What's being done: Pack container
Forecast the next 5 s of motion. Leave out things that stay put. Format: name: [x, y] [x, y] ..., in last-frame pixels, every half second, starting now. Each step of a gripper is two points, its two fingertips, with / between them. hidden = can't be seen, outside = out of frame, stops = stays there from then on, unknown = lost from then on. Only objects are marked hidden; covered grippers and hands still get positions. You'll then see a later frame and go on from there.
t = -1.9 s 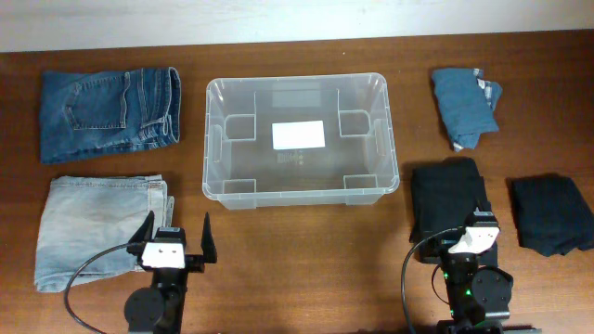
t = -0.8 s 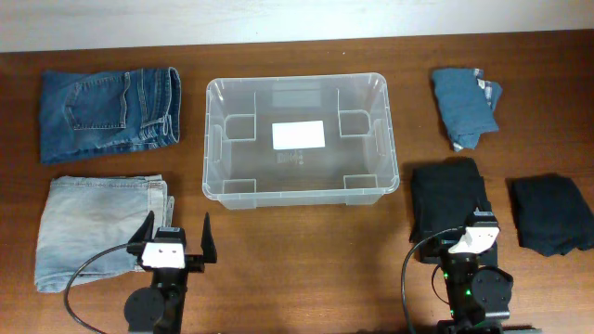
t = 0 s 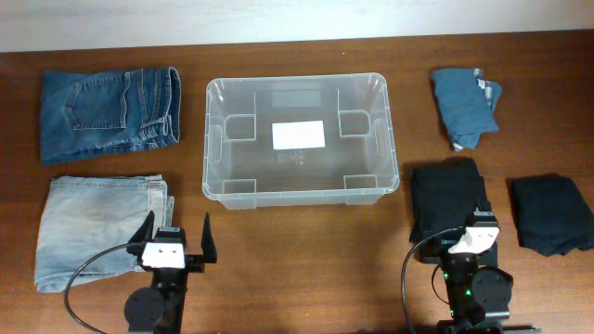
robot's right gripper: [422, 201]/[470, 201] [422, 201]/[470, 201] [422, 201]/[470, 201] [429, 191]/[481, 188] [451, 176]/[520, 169] [493, 81]/[557, 77] [469, 82]/[518, 77] [443, 105]/[485, 92] [443, 113]/[483, 98] [438, 122]/[475, 105] [445, 120]/[476, 107]

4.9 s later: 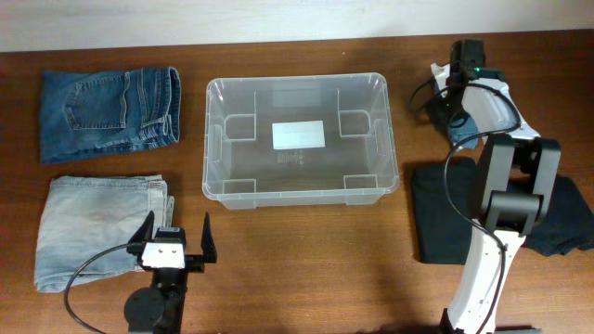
folded blue shirt: [466, 108] [466, 108] [458, 78] [438, 49] [362, 64] [294, 106] [279, 125] [262, 146] [259, 150] stops
robot's right gripper: [441, 120]/[476, 104] [458, 119]/[469, 115] [468, 100]/[468, 100] [456, 49]/[456, 49] [360, 52]/[361, 52] [307, 104]/[307, 104] [285, 121]/[285, 121] [245, 143]/[264, 140] [252, 138]/[273, 133] [287, 135]/[291, 134] [275, 147]/[278, 147]

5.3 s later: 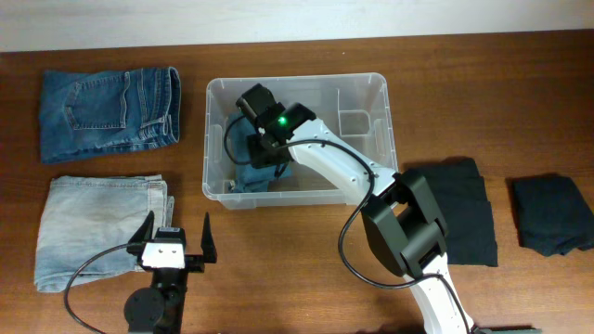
robot's right gripper: [265, 157]/[267, 156] [250, 175]/[251, 174] [257, 148]/[259, 147] [258, 130]/[259, 130] [259, 137]/[261, 136] [270, 80]/[306, 71] [457, 56]/[518, 69] [537, 121]/[580, 157] [587, 185]/outside [578, 206]/[589, 249] [573, 206]/[586, 248]

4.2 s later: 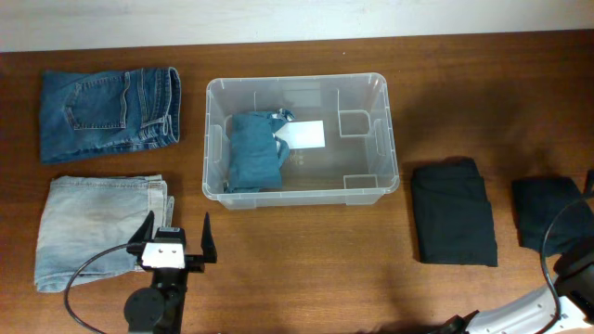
small folded black garment: [552, 214] [552, 214] [552, 214] [551, 214] [549, 211] [546, 207] [539, 202] [539, 166] [486, 103] [383, 92] [342, 116]
robot's right gripper: [588, 196]/outside [571, 209]/[583, 252] [572, 207]/[585, 248] [565, 210]/[579, 251] [563, 205]/[576, 245] [561, 201]/[573, 237] [563, 213]/[563, 214] [550, 175]/[550, 176] [531, 77]/[532, 78] [359, 95]/[359, 95] [317, 130]/[318, 130]

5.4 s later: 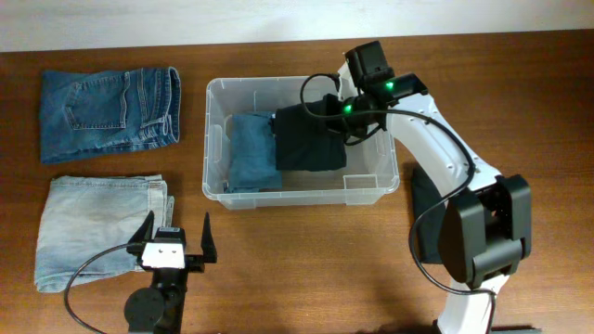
small folded black garment: [310, 136] [301, 147] [301, 150] stops
robot's right gripper: [316, 129]/[316, 129] [303, 138]/[309, 139] [293, 131]/[329, 140] [290, 130]/[325, 128] [285, 134]/[291, 133] [283, 150]/[287, 149] [294, 158]/[296, 157] [275, 148]/[277, 147] [276, 163]/[279, 162] [282, 158]/[284, 157] [319, 102]/[368, 93]

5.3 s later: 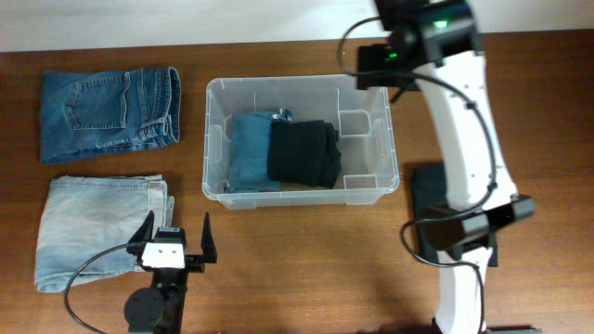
large folded black garment: [453, 213] [453, 213] [453, 213] [455, 198] [458, 173] [461, 148] stops
robot's right gripper: [371, 79]/[424, 81] [502, 80]/[547, 122] [464, 150]/[491, 190] [435, 181]/[454, 219] [431, 175]/[447, 214] [442, 115]/[464, 147] [478, 124]/[494, 164] [473, 165]/[475, 208] [473, 165]/[475, 207] [473, 160]/[476, 200] [469, 153]/[474, 193]

